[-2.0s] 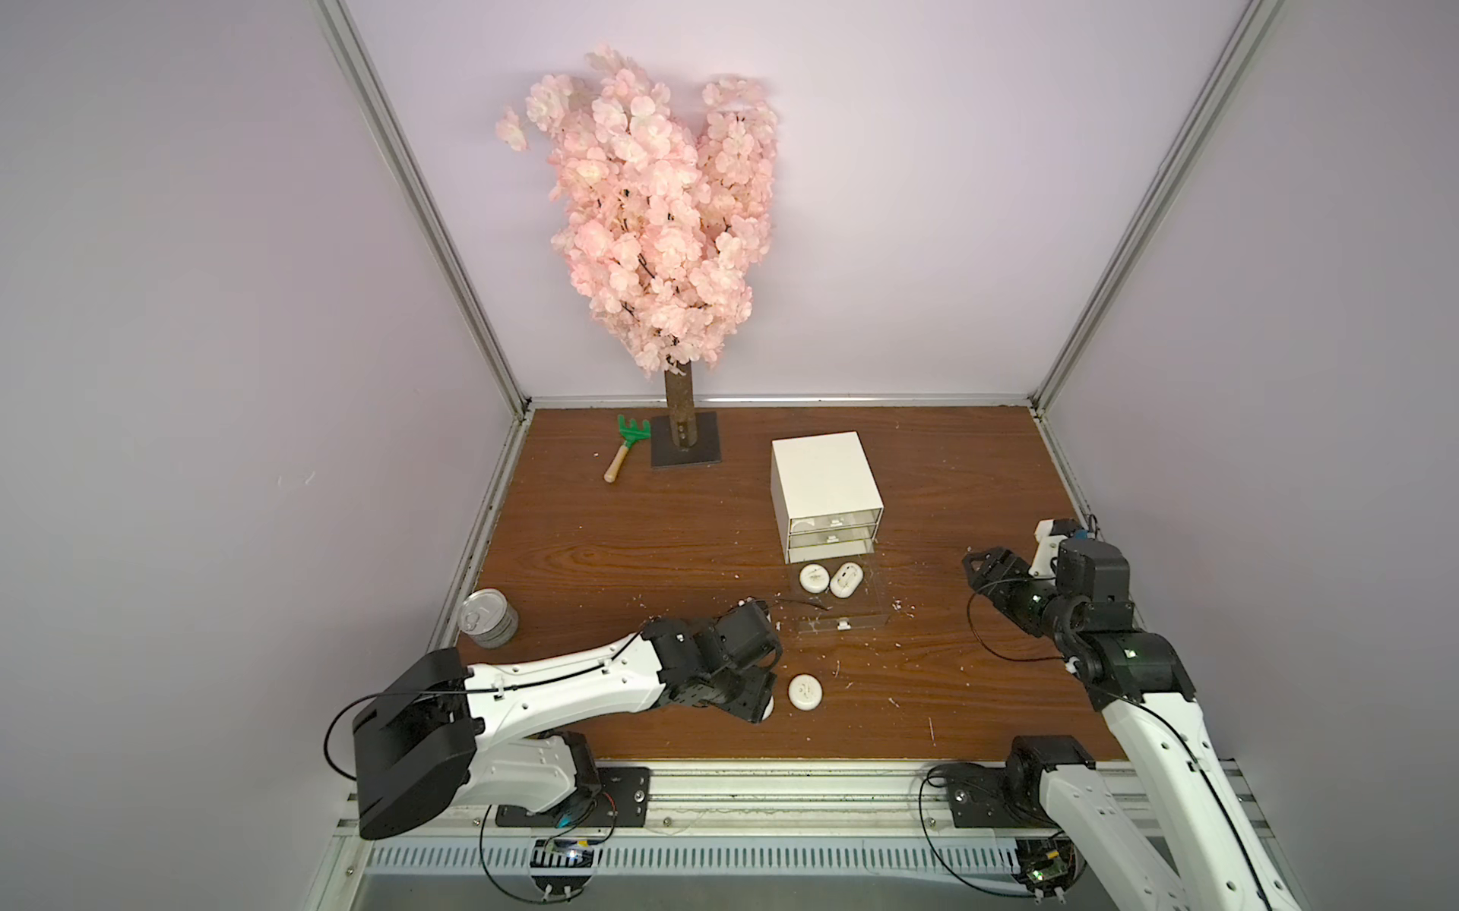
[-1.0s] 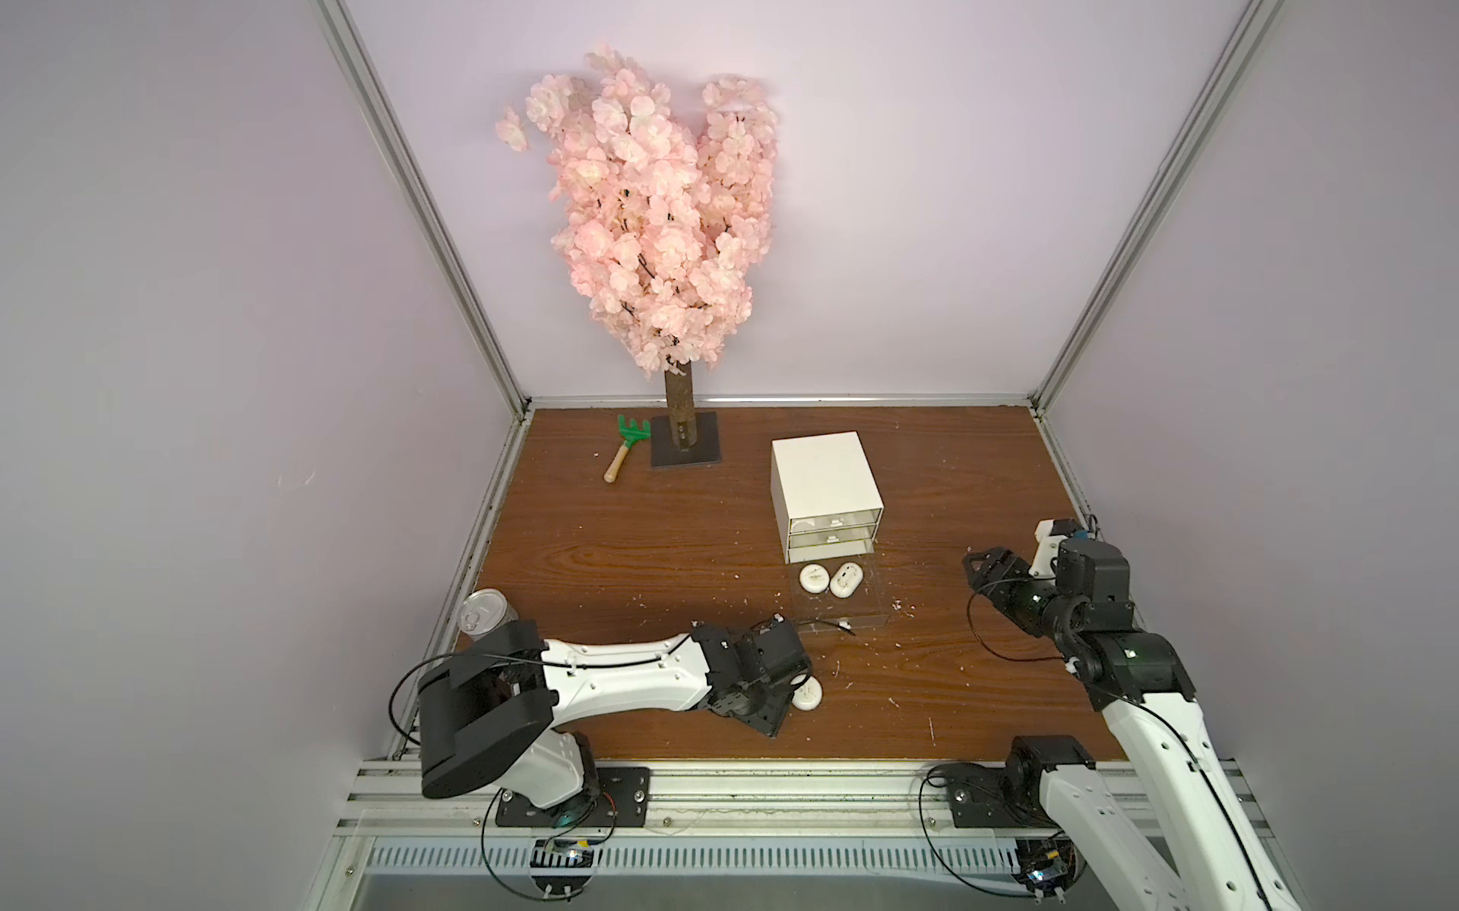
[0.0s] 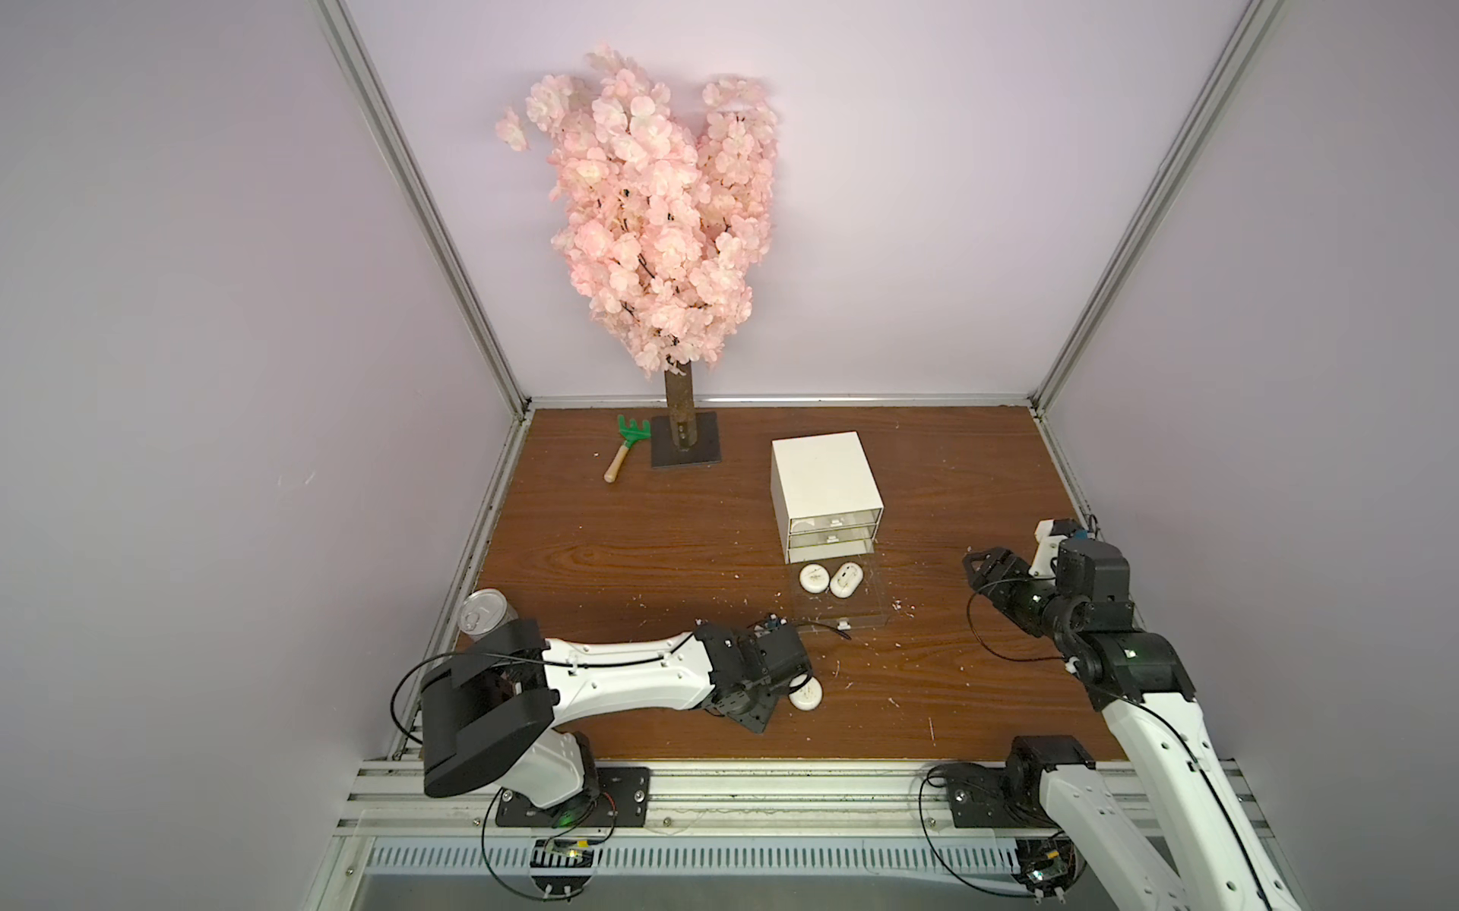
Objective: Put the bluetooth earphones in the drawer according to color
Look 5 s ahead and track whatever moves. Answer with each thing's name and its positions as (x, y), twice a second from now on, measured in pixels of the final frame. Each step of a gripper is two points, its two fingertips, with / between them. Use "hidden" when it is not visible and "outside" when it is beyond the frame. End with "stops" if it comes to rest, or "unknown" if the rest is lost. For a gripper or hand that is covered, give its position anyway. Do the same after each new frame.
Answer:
robot's left gripper: (735, 694)/(760, 709) (740, 668)/(765, 684) (807, 599)/(834, 618) (810, 583)/(833, 600) (815, 586)/(838, 603) (811, 593)/(833, 610) (808, 595)/(830, 613) (805, 593)/(833, 616) (801, 559)/(834, 582) (697, 570)/(734, 586) (666, 578)/(705, 586)
robot's right gripper: (967, 557)/(995, 581) (966, 557)/(995, 581) (969, 557)/(997, 581) (968, 558)/(997, 582) (970, 558)/(998, 582) (970, 558)/(999, 582) (969, 559)/(999, 583) (969, 559)/(999, 583) (970, 560)/(1000, 584) (965, 567)/(993, 588) (896, 637)/(925, 646)

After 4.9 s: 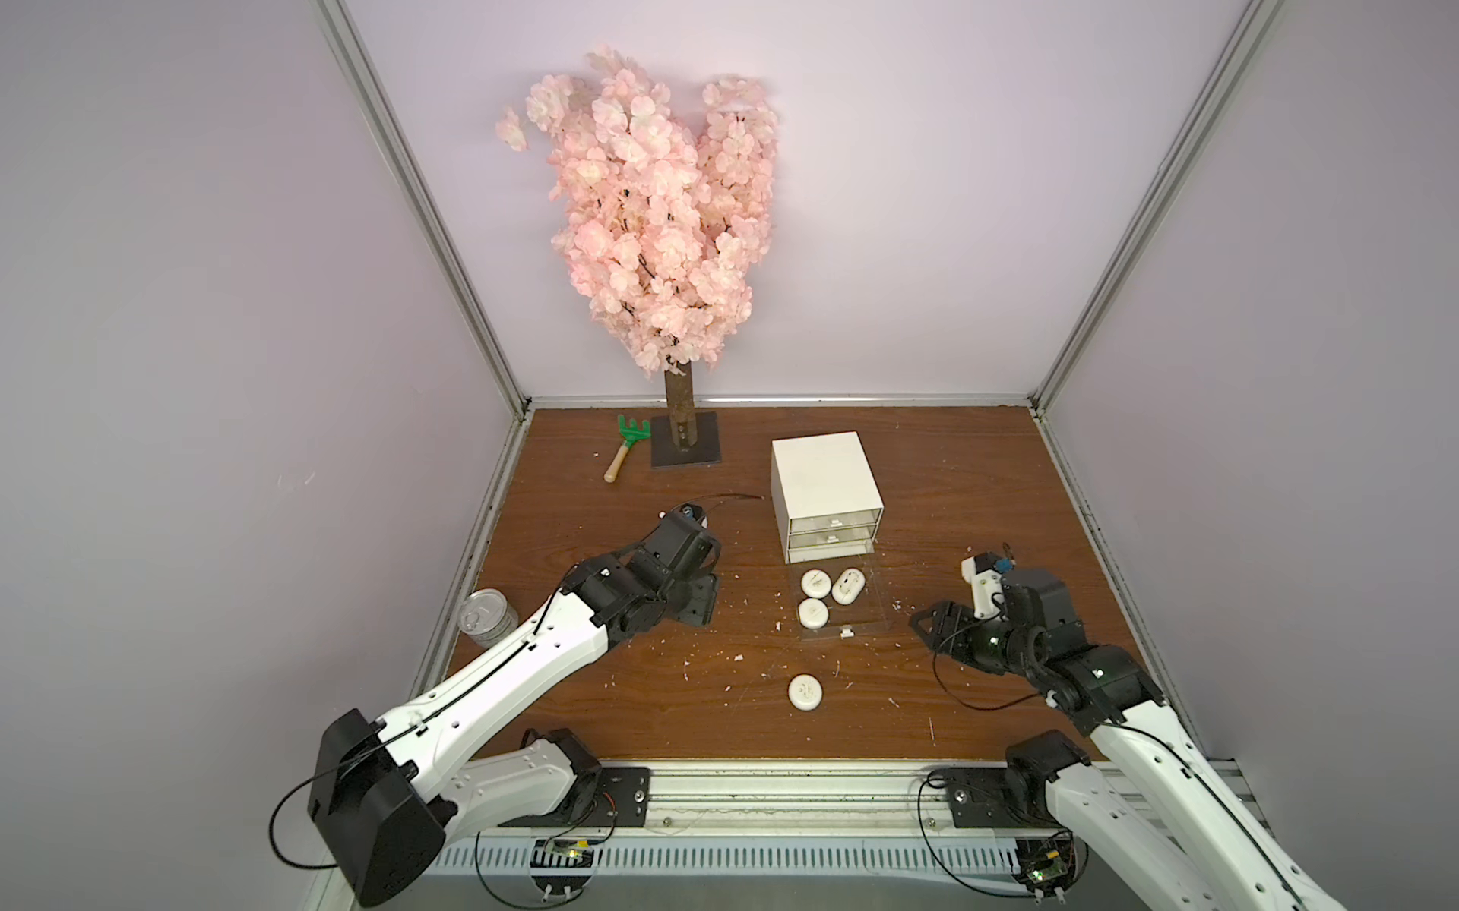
robot's right gripper: (911, 617)/(939, 629) (847, 681)/(883, 681) (775, 676)/(817, 665) (778, 690)/(820, 676) (787, 695)/(818, 683) (794, 682)/(821, 663) (823, 616)/(841, 586) (861, 613)/(869, 581) stops

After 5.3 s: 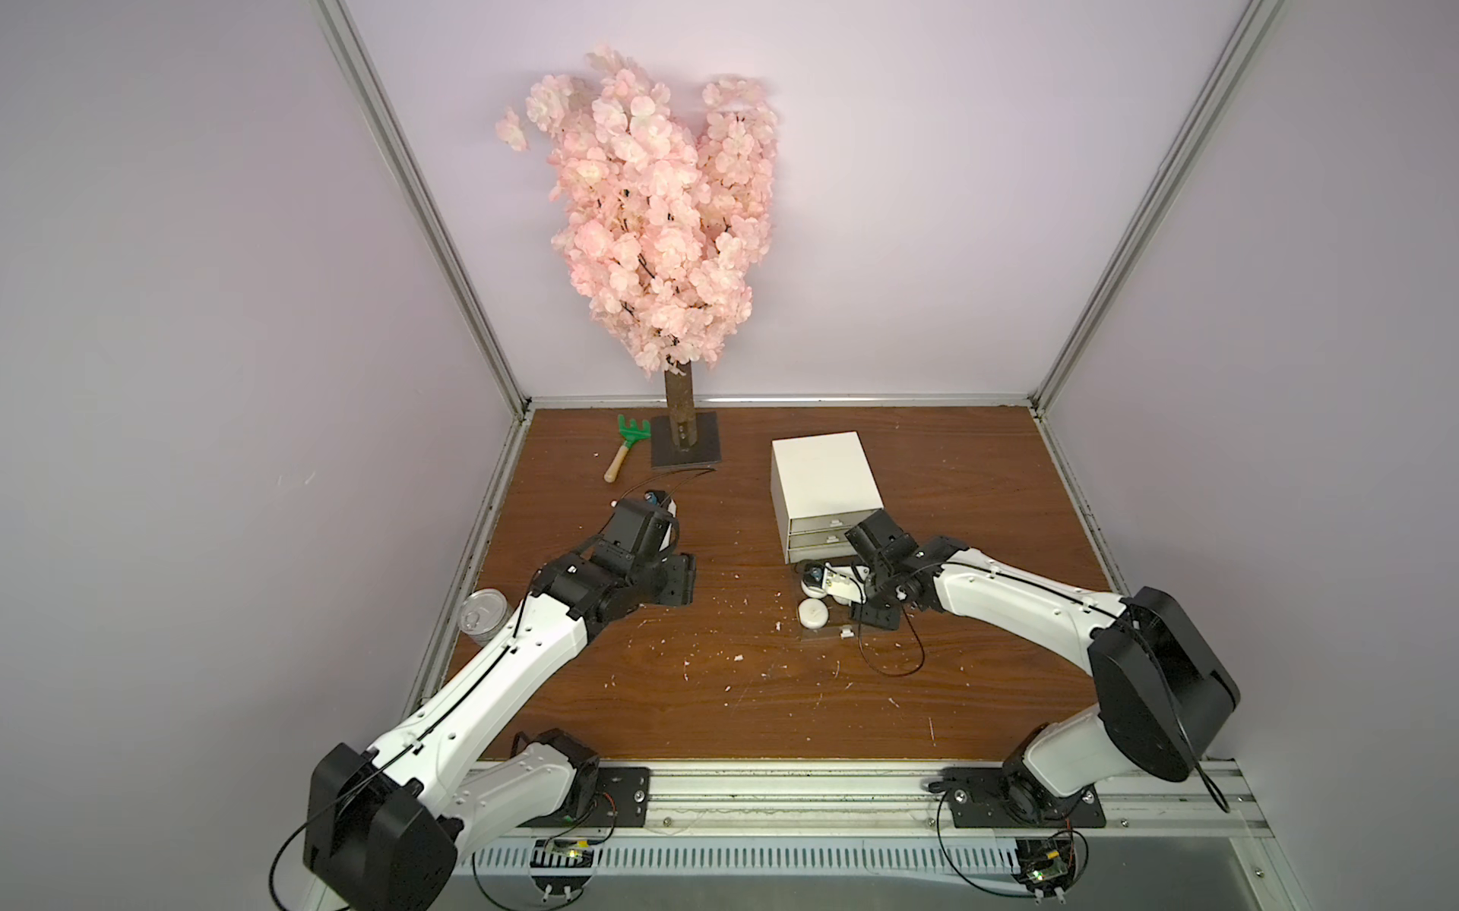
robot's left gripper: (653, 569)/(692, 572) (651, 567)/(691, 571) (653, 562)/(693, 565) (711, 515)/(748, 517) (763, 485)/(788, 481) (782, 487)/(801, 485) (787, 484)/(805, 482) stops
robot's right gripper: (857, 612)/(861, 582) (860, 615)/(866, 577) (857, 570)/(873, 531) (878, 565)/(879, 565) (855, 650)/(855, 650) (857, 671)/(858, 671) (874, 668)/(875, 668) (869, 650)/(869, 651) (860, 642)/(860, 642) (852, 627)/(852, 627) (847, 605)/(847, 605)

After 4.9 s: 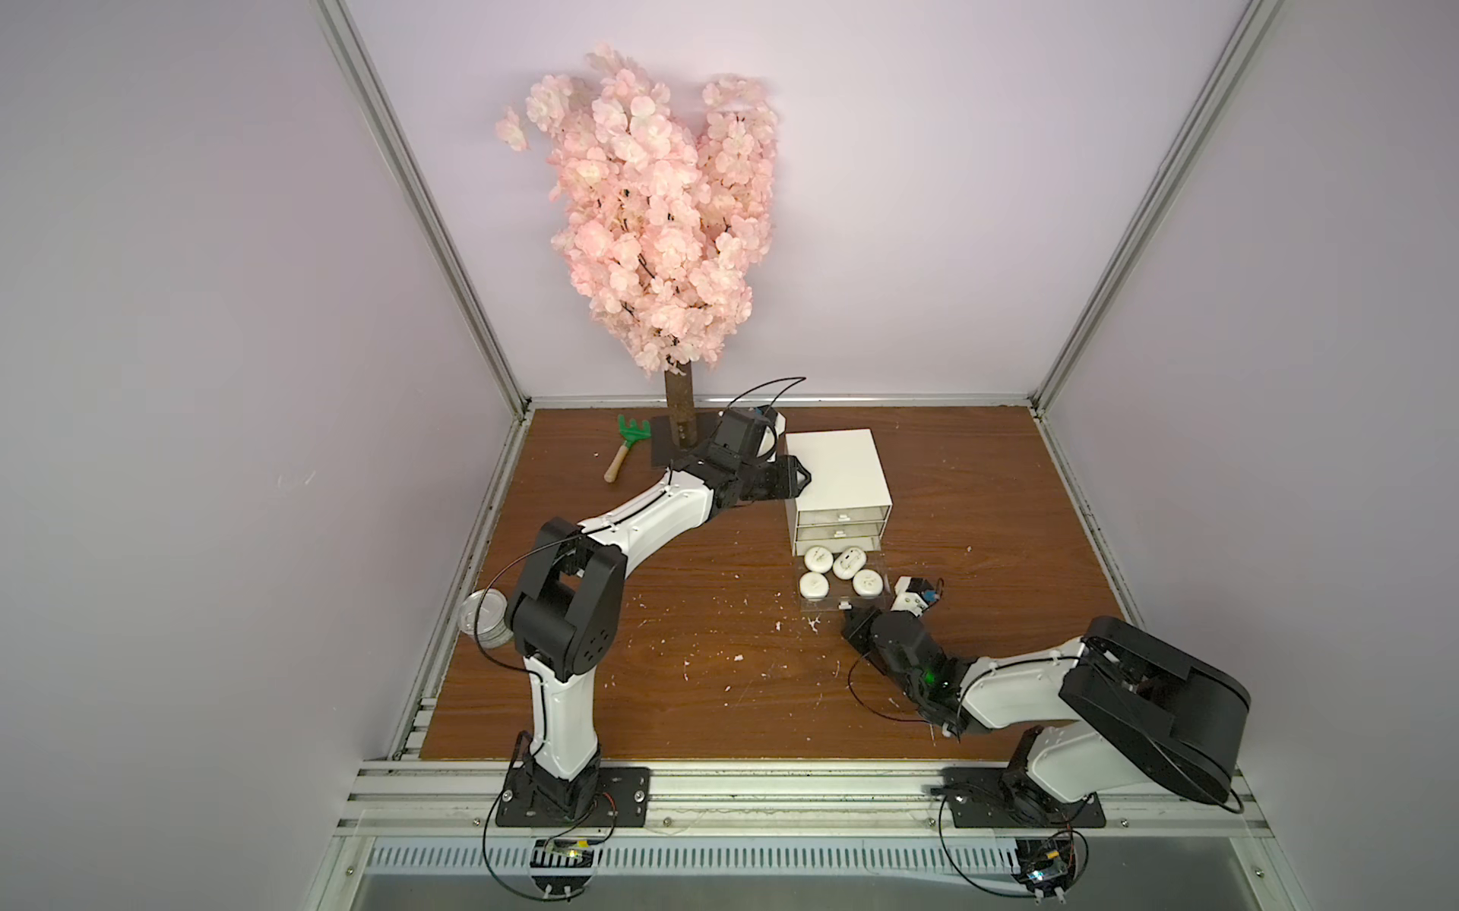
clear plastic drawer: (841, 576) (840, 562) (840, 549) (839, 536) stops
robot's left gripper: (793, 482)/(812, 480) (793, 482)/(812, 480) (793, 482)/(812, 480) (794, 481)/(813, 479) (796, 481)/(814, 479) (796, 480)/(816, 479) (795, 483)/(819, 482) (754, 457)/(786, 458) (620, 507)/(665, 501) (591, 545)/(637, 529) (570, 554)/(618, 534)
robot's right gripper: (847, 610)/(847, 611) (843, 588)/(843, 588) (839, 571)/(839, 572) (837, 557)/(837, 558) (837, 552)/(837, 552) (836, 547)/(836, 548) (856, 555)/(860, 560) (900, 563)/(909, 570) (938, 550)/(961, 557) (967, 559)/(1019, 564) (987, 551)/(1042, 564)

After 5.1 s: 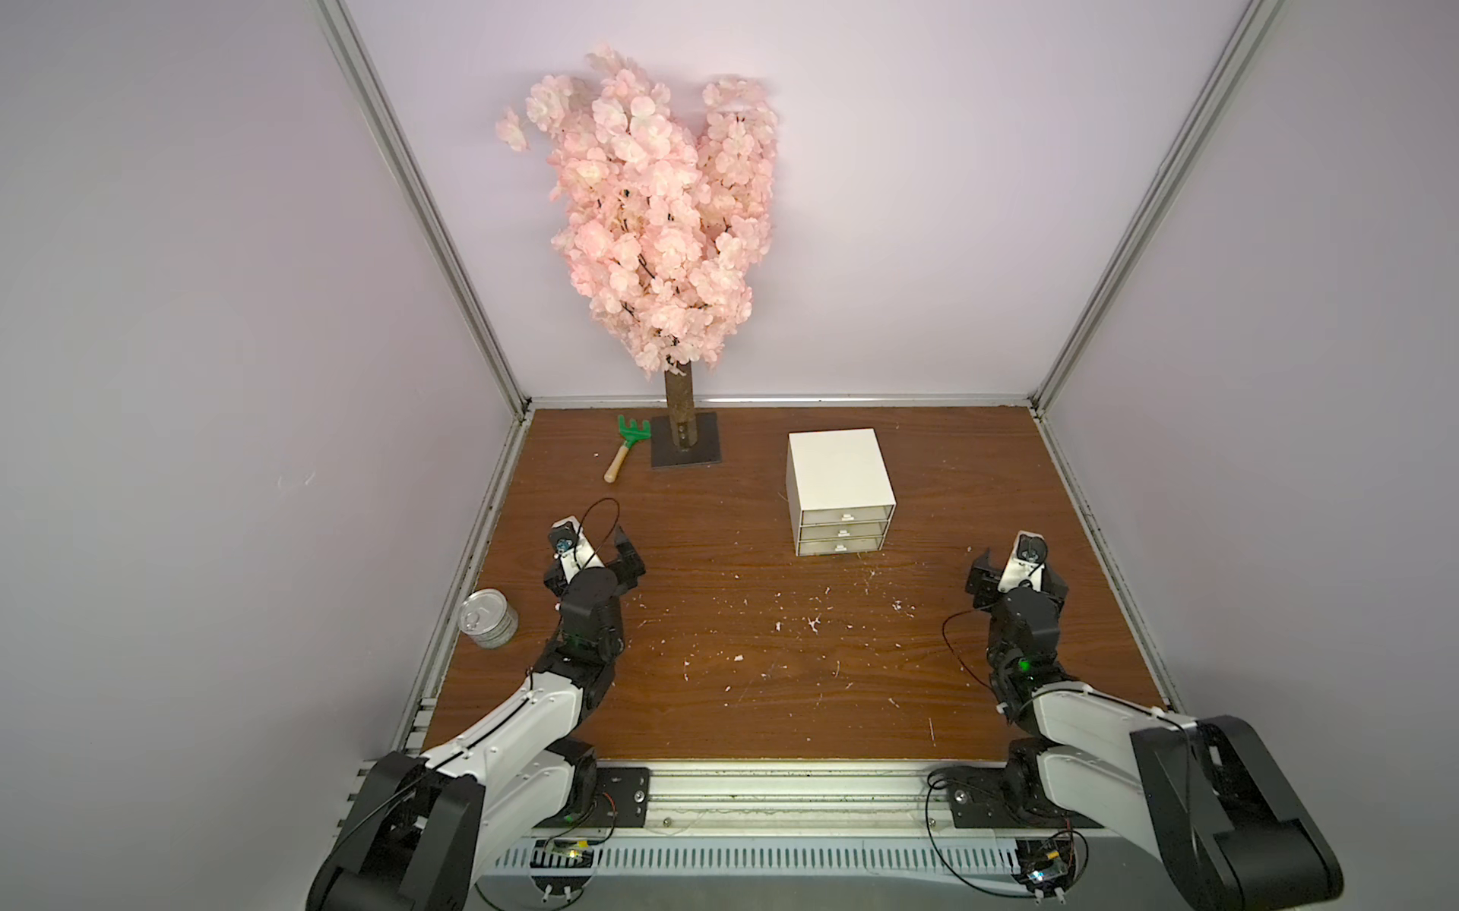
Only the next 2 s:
robot's left gripper: (567, 549)/(616, 528) (545, 548)/(598, 526) (539, 564)/(597, 544) (551, 535)/(607, 523) (554, 533)/(610, 522)
robot's right gripper: (986, 550)/(1041, 562) (960, 541)/(1018, 548) (962, 524)/(1021, 532) stops

